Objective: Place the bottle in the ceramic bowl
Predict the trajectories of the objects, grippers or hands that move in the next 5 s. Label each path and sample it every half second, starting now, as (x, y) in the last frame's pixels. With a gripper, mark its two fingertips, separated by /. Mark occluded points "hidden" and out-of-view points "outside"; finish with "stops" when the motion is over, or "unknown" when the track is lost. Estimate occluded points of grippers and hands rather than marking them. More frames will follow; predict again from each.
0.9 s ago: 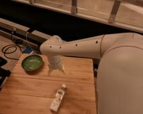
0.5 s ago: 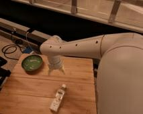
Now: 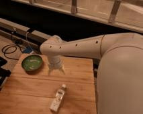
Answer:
clear plastic bottle with white label: (58, 98) (58, 98) (58, 98) (58, 98) (58, 98) (58, 98) (58, 98) (58, 98) (58, 98) (58, 97) (56, 93)
robot's right gripper: (50, 76)/(64, 74) (50, 76)/(64, 74) (50, 76)/(64, 74) (52, 78)/(66, 77) (58, 89)/(71, 89) (55, 93)/(69, 93) (52, 94)/(65, 93) (54, 94)/(67, 94) (55, 95)/(66, 95) (59, 94)/(61, 94) (58, 89)/(59, 88)

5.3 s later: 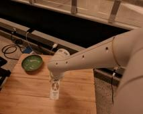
clear plastic bottle with white label: (55, 86) (53, 78) (53, 77) (49, 69) (38, 59) (33, 54) (33, 54) (32, 56) (30, 56) (28, 56) (28, 57)
robot's right gripper: (57, 81)/(58, 81) (54, 72)/(55, 72) (53, 72)/(54, 72) (49, 66)/(50, 66) (37, 56)/(38, 56) (32, 50)/(33, 50) (34, 50)/(35, 50) (33, 53)/(34, 53) (29, 54)/(30, 54) (25, 55)/(28, 54) (21, 56)/(31, 53)

